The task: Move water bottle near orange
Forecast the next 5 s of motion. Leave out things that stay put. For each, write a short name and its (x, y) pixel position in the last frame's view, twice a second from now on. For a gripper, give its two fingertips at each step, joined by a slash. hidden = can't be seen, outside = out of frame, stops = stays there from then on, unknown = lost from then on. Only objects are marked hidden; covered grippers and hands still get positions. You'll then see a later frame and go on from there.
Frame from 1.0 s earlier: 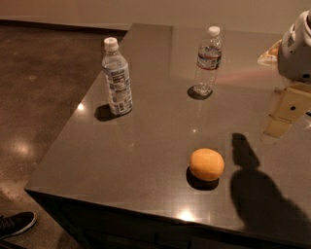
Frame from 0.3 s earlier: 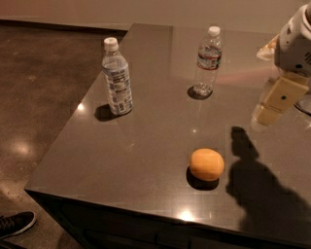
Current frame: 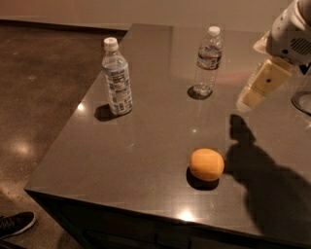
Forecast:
clear water bottle with red-edged label: (208, 63) (208, 63) (208, 63) (208, 63) (209, 61) (210, 65) (210, 69) (212, 76) (216, 93) (217, 103) (216, 110)
robot gripper: (242, 108)/(255, 47) (221, 85)/(247, 39) (201, 73)/(235, 35) (196, 66)/(225, 35) (201, 58)/(214, 45) (202, 63)/(215, 49) (203, 68)/(216, 54) (205, 77)/(217, 63) (207, 94)/(221, 79) (209, 104)/(223, 89) (209, 111)/(223, 96)

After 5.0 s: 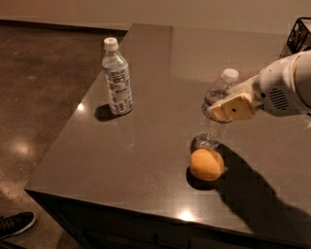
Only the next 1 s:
clear water bottle with red-edged label: (216, 110) (217, 113) (219, 116)
robot gripper: (209, 111)/(223, 96) (207, 116)/(234, 89) (204, 121)/(245, 81)

